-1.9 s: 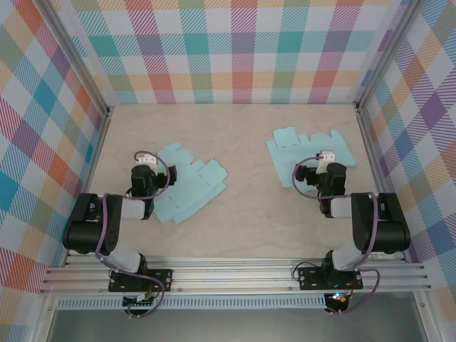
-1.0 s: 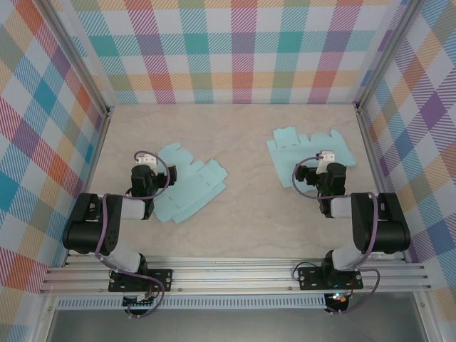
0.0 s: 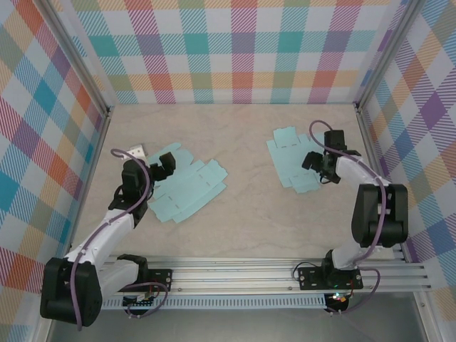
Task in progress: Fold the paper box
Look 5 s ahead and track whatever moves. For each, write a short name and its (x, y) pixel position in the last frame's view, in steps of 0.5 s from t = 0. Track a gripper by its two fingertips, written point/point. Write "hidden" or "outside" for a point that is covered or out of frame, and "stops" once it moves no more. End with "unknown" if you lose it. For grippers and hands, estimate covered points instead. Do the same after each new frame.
light blue paper box blank: (307, 157) (306, 158) (299, 156) (297, 157) (296, 157) (298, 156) (301, 155) (295, 149) (276, 148) (274, 154) (272, 158)
robot's left gripper: (144, 162)/(167, 154) (148, 163)/(169, 153) (166, 168)/(185, 157) (218, 175)/(233, 164) (266, 188)/(277, 178) (272, 187)/(279, 179) (275, 183)/(278, 180) (268, 167)/(268, 167) (243, 156)/(243, 156) (228, 149)/(228, 149) (227, 144)/(228, 144)
robot's right gripper: (309, 165)/(329, 174) (299, 181)/(316, 192) (257, 181)/(274, 189) (297, 158)/(318, 170) (312, 169)/(337, 180) (312, 171)/(338, 182) (311, 173)/(336, 184) (307, 174)/(331, 184) (297, 171)/(320, 177) (300, 160)/(324, 162) (300, 162)/(322, 158)

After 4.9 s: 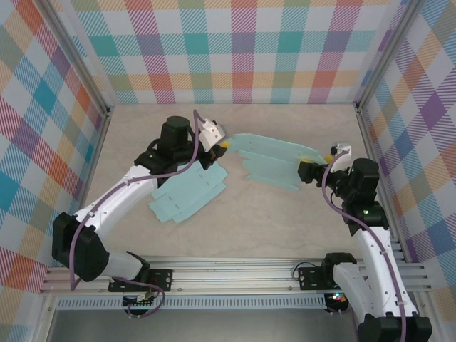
light blue paper box blank: (273, 159) (266, 156) (260, 153) (263, 151) (244, 161) (240, 163) (242, 164) (249, 164) (262, 166) (271, 170) (272, 177)
robot's left gripper: (227, 144)/(227, 144) (225, 142)/(225, 143) (212, 118)/(220, 131) (220, 86)/(227, 109) (226, 95)/(229, 118) (226, 111)/(225, 131) (224, 117)/(223, 132) (227, 137)/(227, 137) (245, 140)/(245, 140) (255, 138)/(255, 138) (258, 151)/(258, 151)
robot's right gripper: (302, 160)/(324, 157) (303, 163)/(312, 160) (300, 162)/(301, 162) (290, 160)/(291, 159) (271, 161)/(271, 160) (269, 162)/(270, 162) (270, 162)/(271, 161) (274, 166)/(274, 165) (296, 162)/(298, 162) (309, 157)/(324, 161) (306, 147)/(318, 154)

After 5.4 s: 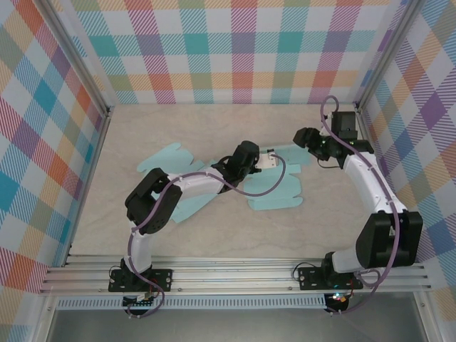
robot's right gripper: (296, 139)/(308, 146) (288, 139)/(298, 147) (280, 139)/(288, 146) (282, 142)/(293, 150) (280, 146)/(290, 155) (280, 150)/(289, 158) (294, 170)/(302, 176) (293, 179)/(302, 185) (292, 178)/(303, 186) (291, 173)/(298, 179) (292, 171)/(297, 175)

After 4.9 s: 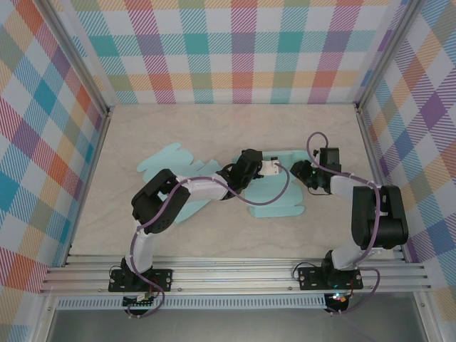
robot's right gripper: (292, 170)/(297, 174) (286, 172)/(290, 176) (286, 169)/(291, 173) (306, 165)/(312, 171) (329, 156)/(334, 161) (314, 156)/(318, 161) (305, 162)/(310, 167) (299, 166)/(305, 171) (294, 167)/(301, 172) stops

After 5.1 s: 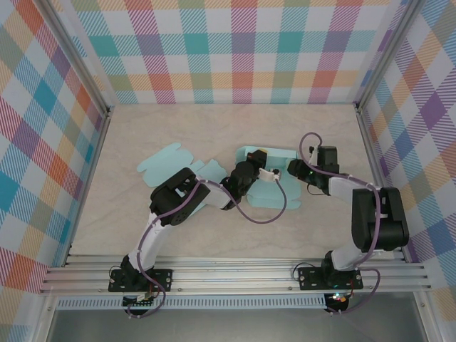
robot's left gripper: (265, 152)/(265, 152) (265, 152)/(265, 152) (264, 147)/(265, 153) (239, 135)/(249, 147) (190, 127)/(218, 128) (220, 142)/(241, 143) (233, 143)/(253, 145) (239, 148)/(258, 151) (236, 154)/(255, 155) (217, 166)/(235, 166) (226, 174)/(239, 172)
robot's right gripper: (290, 167)/(298, 171) (289, 164)/(295, 166) (292, 164)/(294, 164) (296, 162)/(297, 162) (300, 158)/(302, 159) (296, 164)/(297, 164) (295, 166)/(296, 167) (293, 166)/(294, 166) (290, 168)/(292, 169) (297, 167)/(298, 167) (296, 169)/(297, 169)

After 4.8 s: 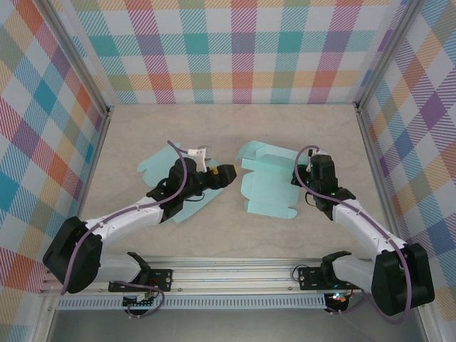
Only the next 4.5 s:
light blue paper box blank: (270, 178) (268, 181) (266, 183) (264, 183) (263, 182) (262, 182) (265, 186) (265, 189) (264, 189) (263, 191)
robot's left gripper: (222, 169)/(236, 168) (233, 174)/(244, 172) (242, 170)/(247, 169) (242, 169)/(247, 169) (240, 168)/(244, 168) (238, 170)/(243, 169) (231, 169)/(241, 167) (231, 180)/(245, 176) (237, 178)/(246, 175) (245, 175)/(253, 173)
robot's right gripper: (297, 168)/(298, 169) (293, 171)/(295, 171) (291, 172)/(293, 172) (289, 172)/(291, 172) (289, 171)/(290, 171) (287, 170)/(288, 170) (291, 175)/(293, 175) (290, 177)/(292, 177) (289, 177)/(291, 178) (287, 180)/(288, 180)

